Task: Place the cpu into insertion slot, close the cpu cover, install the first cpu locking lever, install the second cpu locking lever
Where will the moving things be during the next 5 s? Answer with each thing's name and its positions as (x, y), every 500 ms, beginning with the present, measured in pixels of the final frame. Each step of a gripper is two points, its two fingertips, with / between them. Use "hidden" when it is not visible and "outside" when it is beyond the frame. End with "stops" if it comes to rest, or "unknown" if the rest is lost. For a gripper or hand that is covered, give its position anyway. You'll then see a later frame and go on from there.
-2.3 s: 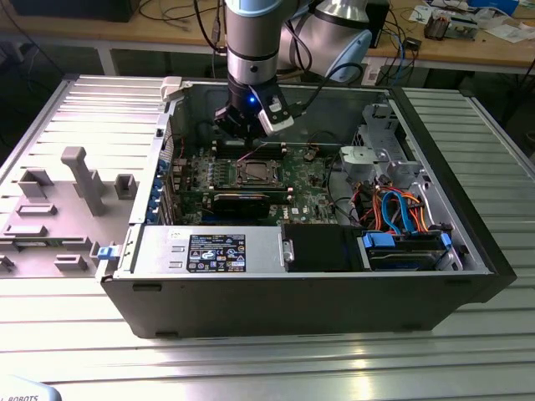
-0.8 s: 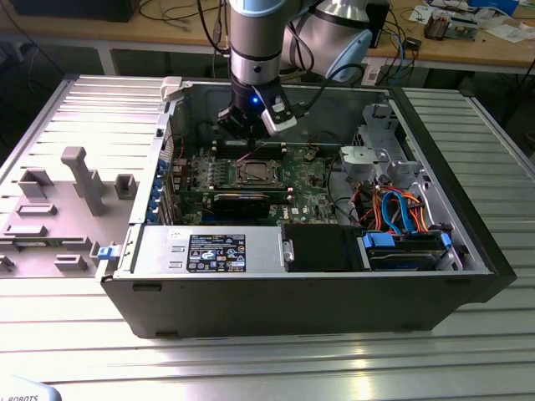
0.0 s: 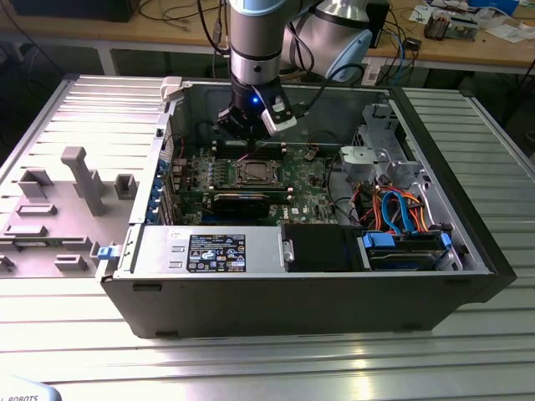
gripper: (251, 151)/(250, 151) (251, 151)/(250, 151) (251, 151)/(251, 151) (253, 150)/(253, 150) (255, 151)/(255, 151) (258, 152)/(258, 152) (261, 153)/(261, 153) (262, 154)/(262, 154) stops

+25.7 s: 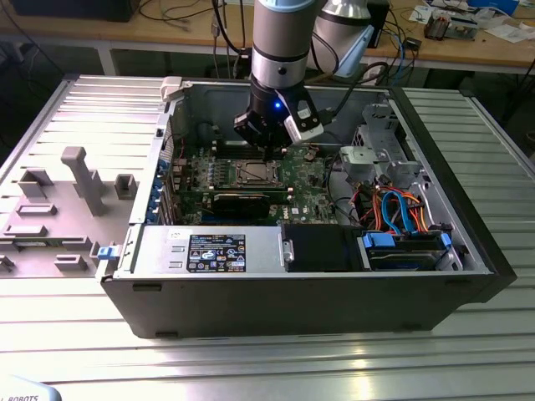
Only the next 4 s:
gripper: (268, 159)/(267, 159) (268, 159)/(267, 159) (268, 158)/(267, 158) (265, 154)/(265, 154) (263, 159)/(263, 159) (261, 166)/(261, 166) stops

